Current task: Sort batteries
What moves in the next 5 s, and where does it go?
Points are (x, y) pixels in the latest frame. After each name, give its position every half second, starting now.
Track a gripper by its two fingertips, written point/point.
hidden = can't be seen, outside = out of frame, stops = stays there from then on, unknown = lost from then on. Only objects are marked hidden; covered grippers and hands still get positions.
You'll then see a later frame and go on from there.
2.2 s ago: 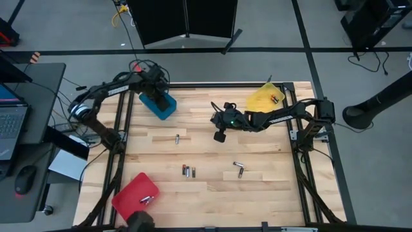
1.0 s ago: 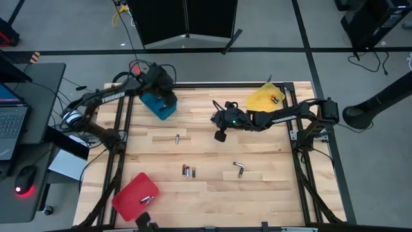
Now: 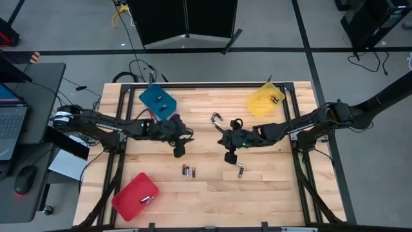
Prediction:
robot's left gripper: (193, 134)/(194, 140) (191, 153)/(192, 158) (193, 167)/(193, 178) (183, 154)/(188, 166) (176, 136)/(184, 142) (175, 137)/(181, 142) (177, 139)/(178, 141) (183, 141)/(184, 143) (156, 183)/(157, 185) (137, 199)/(138, 200) (139, 195)/(140, 196)
robot's right gripper: (218, 143)/(218, 142) (219, 150)/(219, 149) (222, 154)/(222, 152) (223, 154)/(223, 153) (223, 154)/(223, 153) (224, 157)/(224, 155) (223, 156)/(223, 155) stops

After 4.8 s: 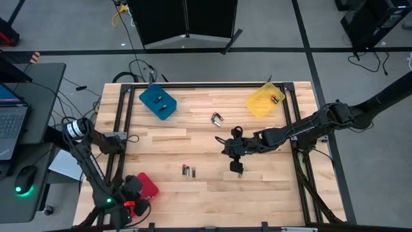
black battery: (220, 117) (220, 117) (220, 117) (220, 117) (220, 117) (220, 117) (220, 117) (220, 117) (222, 116) (212, 112) (203, 108)
robot's left gripper: (138, 194)/(139, 195) (141, 195)/(143, 197) (141, 192)/(145, 196) (166, 178)/(166, 178) (189, 153)/(189, 153) (193, 129)/(193, 129) (191, 114)/(191, 114) (189, 110)/(189, 110) (189, 109)/(189, 109) (187, 104)/(188, 106) (199, 104)/(199, 111)
robot's right gripper: (222, 154)/(222, 153) (222, 154)/(222, 153) (223, 150)/(223, 148) (225, 134)/(226, 133) (224, 122)/(225, 121) (221, 119)/(225, 115) (220, 118)/(223, 113) (218, 120)/(221, 116) (222, 118)/(223, 116) (206, 109)/(207, 107) (205, 110)/(205, 108)

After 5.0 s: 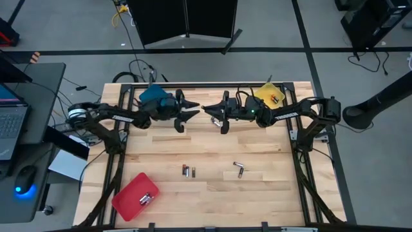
black battery: (203, 108) (204, 108) (205, 109) (205, 107) (205, 106) hidden hidden hidden hidden (158, 110) hidden
robot's left gripper: (199, 104)/(199, 111) (206, 106)/(206, 112) (209, 108)/(209, 111) (207, 107)/(207, 109) (204, 100)/(204, 102) (174, 97)/(175, 98) (166, 101)/(167, 103) (164, 105)/(165, 106) (162, 103)/(164, 107) (171, 92)/(172, 93) (187, 102)/(187, 102)
robot's right gripper: (205, 110)/(205, 108) (205, 111)/(205, 108) (205, 111)/(205, 109) (205, 113)/(205, 106) (207, 117)/(208, 109) (212, 119)/(212, 118) (212, 120)/(212, 120) (212, 120)/(212, 120) (212, 121)/(212, 120) (213, 116)/(213, 116) (214, 124)/(214, 123)

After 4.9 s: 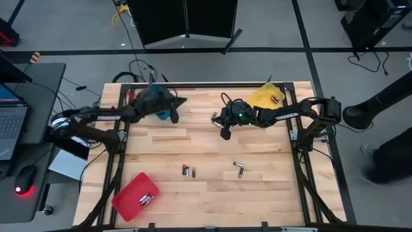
robot's left gripper: (187, 99)/(187, 99) (187, 111)/(187, 112) (187, 113)/(187, 113) (187, 113)/(187, 113) (186, 110)/(186, 110) (186, 109)/(186, 110) (185, 111)/(185, 111) (187, 131)/(187, 131) (182, 154)/(182, 154) (182, 165)/(181, 173) (184, 164)/(184, 177)
robot's right gripper: (213, 121)/(213, 120) (219, 135)/(220, 133) (218, 139)/(221, 133) (217, 126)/(222, 119) (216, 117)/(223, 109) (210, 120)/(216, 109) (207, 123)/(212, 110) (206, 136)/(207, 129) (207, 147)/(207, 146) (210, 160)/(210, 159) (211, 167)/(211, 166)

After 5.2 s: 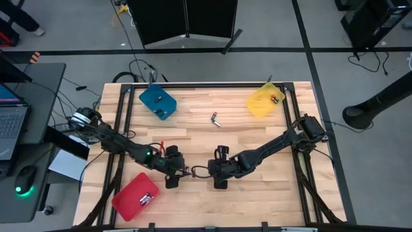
black and copper battery: (184, 169) hidden hidden hidden hidden (195, 146) (197, 143) (199, 140) (200, 137) hidden hidden
robot's left gripper: (184, 163)/(185, 176) (186, 163)/(185, 176) (185, 166)/(184, 175) (181, 163)/(181, 172) (185, 150)/(186, 160) (198, 140)/(198, 150) (200, 133)/(200, 142) (200, 133)/(201, 143) (201, 134)/(201, 143) (200, 131)/(201, 142) (198, 124)/(199, 136)
robot's right gripper: (211, 167)/(212, 166) (211, 166)/(211, 166) (211, 166)/(211, 166) (211, 168)/(211, 167) (201, 160)/(201, 160) (201, 148)/(201, 147) (200, 139)/(200, 137) (200, 138)/(201, 136) (200, 138)/(201, 135) (198, 139)/(198, 138) (199, 135)/(199, 135)

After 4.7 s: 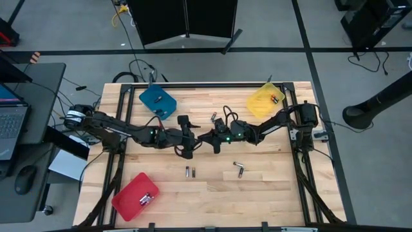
robot's left gripper: (201, 126)/(202, 140) (192, 124)/(194, 132) (171, 128)/(171, 128) (162, 126)/(162, 126) (155, 121)/(159, 124) (152, 118)/(152, 118) (152, 113)/(152, 113) (154, 115)/(155, 115) (161, 123)/(161, 123) (171, 132)/(171, 132) (175, 139)/(175, 139)
robot's right gripper: (198, 138)/(198, 138) (201, 133)/(201, 133) (205, 134)/(205, 133) (206, 136)/(206, 135) (206, 140)/(206, 139) (206, 141)/(206, 141) (206, 141)/(206, 140) (206, 141)/(206, 141) (206, 141)/(206, 141) (206, 141)/(206, 140) (197, 147)/(197, 144)

